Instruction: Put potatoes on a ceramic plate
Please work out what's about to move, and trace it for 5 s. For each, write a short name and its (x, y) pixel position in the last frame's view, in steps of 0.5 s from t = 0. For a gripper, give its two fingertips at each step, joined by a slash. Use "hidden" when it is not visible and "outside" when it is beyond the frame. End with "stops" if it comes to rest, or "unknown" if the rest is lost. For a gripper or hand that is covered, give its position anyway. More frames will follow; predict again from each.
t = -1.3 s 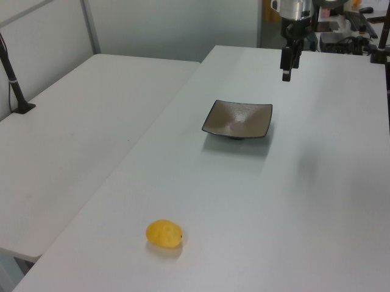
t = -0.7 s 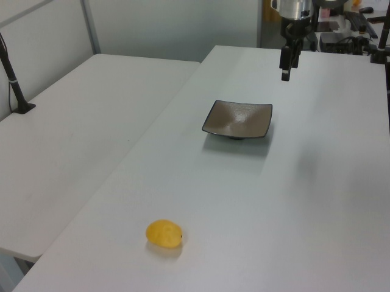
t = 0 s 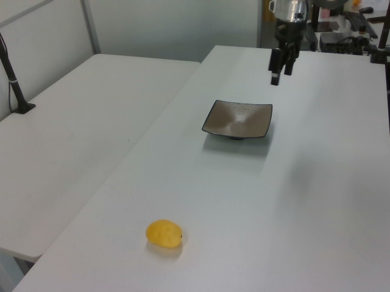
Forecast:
yellow potato: (164, 234) (164, 234) (164, 234) (164, 234) (164, 234) (164, 234) (164, 234) (163, 226) (165, 210) (189, 170) (213, 131)
gripper: (288, 76)/(276, 85) (260, 104)/(242, 112) (227, 137)/(204, 143) (199, 189)/(175, 197) (187, 216)/(163, 226) (180, 215)/(156, 224) (175, 226)/(151, 237) (168, 228)/(152, 236) (166, 208)/(150, 215) (191, 168)/(178, 175) (220, 126)/(211, 137)

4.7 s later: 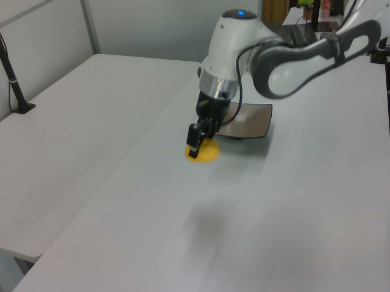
yellow potato: (202, 150) (221, 114) (229, 96) (238, 109) (257, 111) (241, 115) stops
gripper: (204, 148)/(192, 157) (223, 111)/(215, 121) (231, 92)/(223, 102) (236, 89)/(226, 102) (236, 88)/(226, 102) (244, 91)/(235, 106) (269, 95)/(264, 109) (283, 89)/(277, 101) (288, 87)/(281, 98) (293, 87)/(286, 100) (294, 83)/(288, 96)

